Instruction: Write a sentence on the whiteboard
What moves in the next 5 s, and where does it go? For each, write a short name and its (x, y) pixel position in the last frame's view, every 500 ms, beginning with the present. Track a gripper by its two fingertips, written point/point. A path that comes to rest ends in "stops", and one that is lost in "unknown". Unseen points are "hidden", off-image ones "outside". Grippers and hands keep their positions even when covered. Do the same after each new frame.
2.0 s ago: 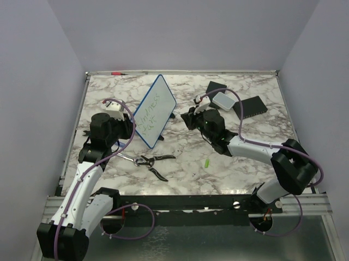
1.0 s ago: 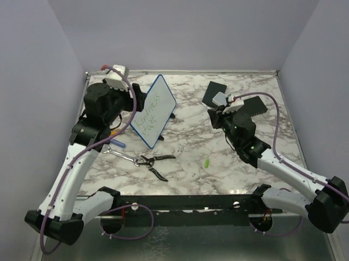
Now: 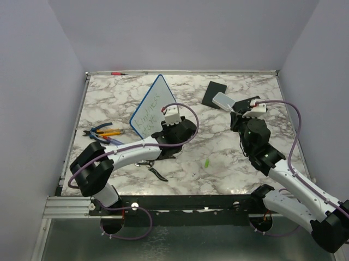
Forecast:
blue-framed whiteboard: (154, 111) (154, 111) (154, 111) (154, 111) (153, 110) (155, 111) (158, 112) (166, 117) (175, 120) (184, 122) (184, 122)
white marker pen: (234, 113) (233, 113) (233, 113) (232, 114) (231, 115) (231, 115) (231, 115) (226, 122) (222, 126) (218, 129) (214, 131)
robot's left gripper: (174, 130)/(184, 128) (163, 139)/(170, 136) (161, 142)/(167, 139) (159, 139)/(164, 136) (158, 138)/(160, 137) (155, 140)/(157, 139) (156, 142)/(158, 141) (161, 146)/(163, 145) (169, 148)/(171, 148) (174, 151)/(179, 152) (170, 150)/(182, 155)
robot's right gripper: (234, 112)/(235, 112) (234, 112)/(235, 112) (233, 112)/(234, 113) (231, 113)/(233, 113) (231, 114)/(232, 114) (230, 114)/(231, 114) (230, 114)/(231, 114) (226, 120)/(228, 120) (220, 126)/(221, 126) (217, 129)/(219, 129) (214, 131)/(214, 130)

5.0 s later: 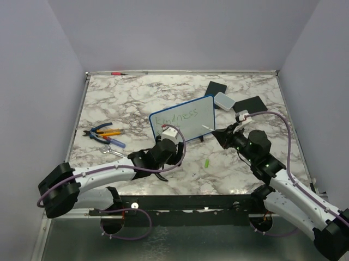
white marker pen: (214, 131) (204, 131) (201, 132) (199, 132) (198, 131) stops
robot's left gripper: (170, 150)/(183, 154) (148, 116)/(164, 118) (145, 118)/(158, 119) (148, 119)/(157, 120) stops
robot's right gripper: (213, 131)/(214, 130) (204, 131)/(205, 130) (199, 132)/(200, 132) (197, 131)/(198, 131) (196, 130)/(197, 129) (196, 128)/(197, 127) (196, 128)/(197, 127) (197, 130)/(198, 130) (198, 129)/(199, 129) (198, 128)/(199, 128) (199, 126)/(200, 126)

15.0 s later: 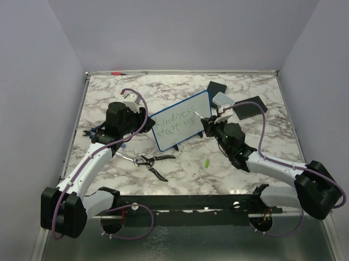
white marker pen: (204, 119) (204, 121) (205, 125) (205, 128) (205, 124) (207, 122) (207, 125) (208, 126) (207, 122) stops
robot's right gripper: (203, 118)/(204, 118) (203, 120)/(204, 119) (204, 125)/(205, 125) (204, 127)/(205, 126) (204, 123)/(205, 123) (206, 121)/(207, 121) (205, 124)/(207, 123) (207, 125)/(208, 124) (207, 121)/(208, 120) (206, 119)/(207, 119) (207, 123)/(209, 123)

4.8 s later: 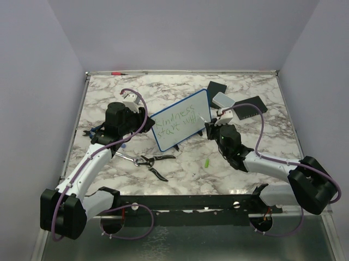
robot's right gripper: (207, 122)/(208, 122) (209, 121)/(210, 121) (208, 117)/(209, 116) (207, 118)/(208, 118) (205, 126)/(206, 126) (208, 126)/(209, 126) (210, 119)/(211, 119) (209, 116)/(210, 116) (207, 118)/(208, 118) (208, 119)/(209, 119) (209, 115)/(210, 115)

